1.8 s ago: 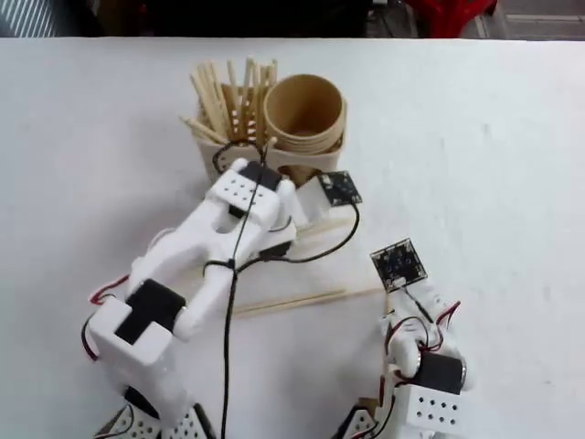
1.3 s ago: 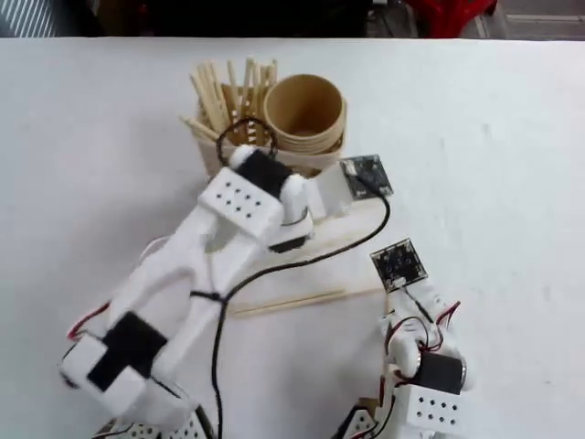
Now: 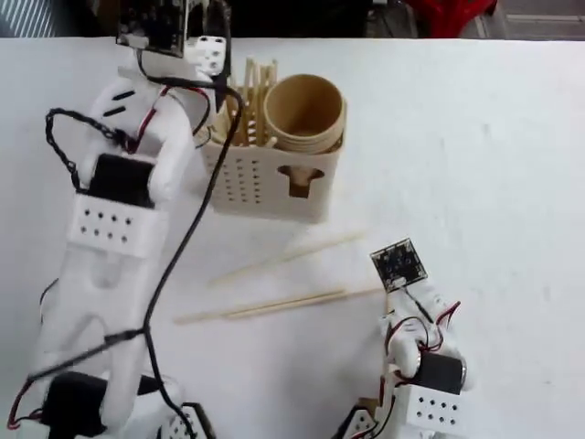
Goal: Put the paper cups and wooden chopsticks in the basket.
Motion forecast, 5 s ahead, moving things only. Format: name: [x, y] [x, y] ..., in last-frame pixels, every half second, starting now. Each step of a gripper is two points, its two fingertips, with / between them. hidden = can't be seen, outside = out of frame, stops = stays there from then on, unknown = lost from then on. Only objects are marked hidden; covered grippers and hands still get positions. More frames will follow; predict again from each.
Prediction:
wooden chopstick: [207, 57] [234, 95] stops
wooden chopstick: [138, 275] [138, 275] [138, 275] [138, 275] [138, 275] [137, 276] [135, 278] [132, 280] [128, 282] [128, 282] hidden
left gripper: [222, 4]/[208, 5] [231, 51]/[201, 48] [79, 126]/[32, 119] [118, 213]/[87, 191] [144, 264]/[123, 233] [147, 264]/[127, 235] [149, 269]/[130, 241] [150, 275]/[133, 248] [158, 274]/[144, 253] [157, 278]/[147, 262] [154, 277]/[151, 269]

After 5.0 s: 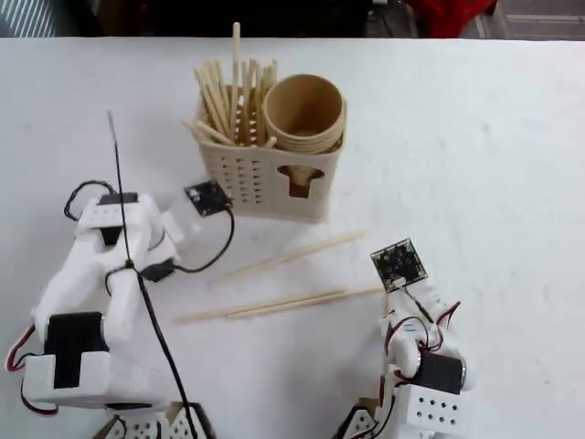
wooden chopstick: hidden hidden [229, 59] hidden hidden hidden [248, 123] [248, 123] [248, 123] hidden hidden
wooden chopstick: [287, 258] [287, 258] [287, 258] [287, 258] [287, 258] [287, 258] [287, 257] [284, 254] [275, 235] [261, 158] [248, 81]
left gripper: [154, 277]/[151, 269] [199, 164]/[190, 158] [244, 50]/[230, 47] [248, 44]/[227, 40] [242, 64]/[214, 58] [249, 155]/[218, 134] [268, 260]/[255, 232] [278, 261]/[269, 241] [275, 239]/[272, 231] [268, 156]/[260, 150] [261, 72]/[249, 68]

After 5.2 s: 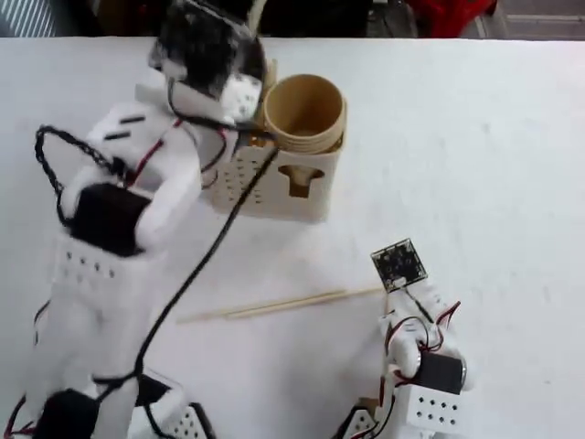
wooden chopstick: [242, 50] [241, 60] hidden [226, 123] [226, 123] [226, 123] [226, 123] [226, 123] [226, 123] [226, 123] hidden
wooden chopstick: [260, 306] [260, 306] [260, 306] [260, 306] [260, 306] [260, 306] [260, 306] [257, 296] [245, 259] [231, 158] [227, 57]
left gripper: [258, 38]/[244, 35] [250, 30]/[237, 29] [252, 78]/[223, 69] [258, 253]/[235, 221] [261, 306]/[249, 277] [264, 310]/[253, 284] [264, 311]/[257, 292] [261, 300]/[258, 290] [255, 261]/[252, 252] [246, 150]/[239, 143] [241, 33]/[227, 30]

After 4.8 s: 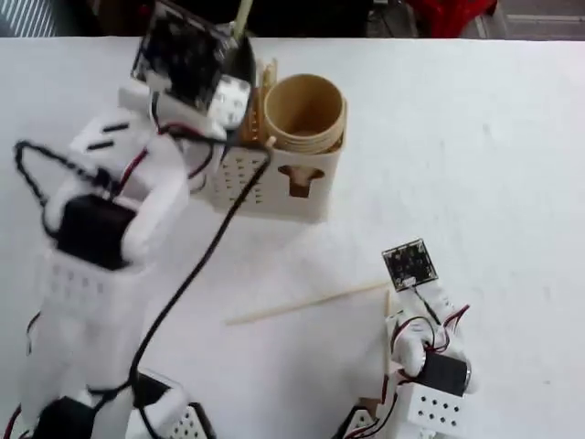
wooden chopstick: [229, 57] [225, 59] hidden [224, 126] stops
wooden chopstick: [307, 304] [307, 304] [307, 304] [307, 304] [307, 304] [307, 304] [306, 296] [289, 280] [259, 271] stops
left gripper: [246, 37]/[232, 33] [233, 27]/[220, 27] [239, 59]/[203, 55] [263, 306]/[249, 274] [275, 306]/[265, 281] [272, 315]/[261, 288] [269, 316]/[259, 290] [252, 307]/[246, 281] [225, 295]/[222, 268] [265, 277]/[255, 251] [281, 265]/[274, 250]

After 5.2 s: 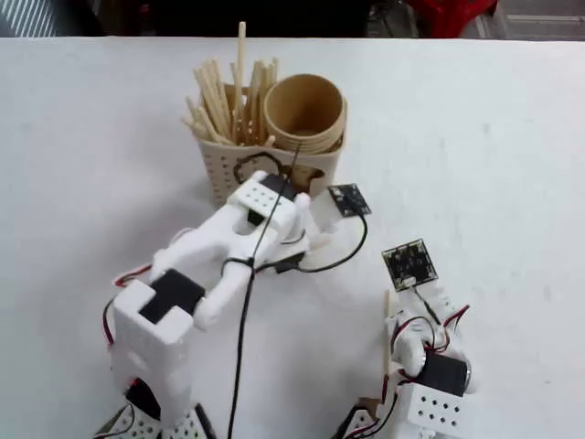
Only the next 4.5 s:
wooden chopstick: [257, 264] [259, 239] [265, 88] [256, 58] [234, 101] [225, 123] stops
left gripper: [282, 262]/[278, 253] [280, 235]/[276, 228] [289, 62]/[277, 57] [271, 30]/[258, 27] [235, 42]/[209, 38] [187, 98]/[151, 95] [134, 193]/[95, 193] [138, 225]/[106, 225] [157, 242]/[133, 240] [175, 258]/[161, 256]
right gripper: [401, 289]/[412, 284] [401, 289]/[412, 284] [401, 289]/[412, 284] [401, 289]/[412, 284] [401, 289]/[412, 284] [401, 289]/[412, 284] [401, 289]/[412, 284] [394, 289]/[405, 284] [384, 290]/[395, 284] [375, 291]/[386, 284]

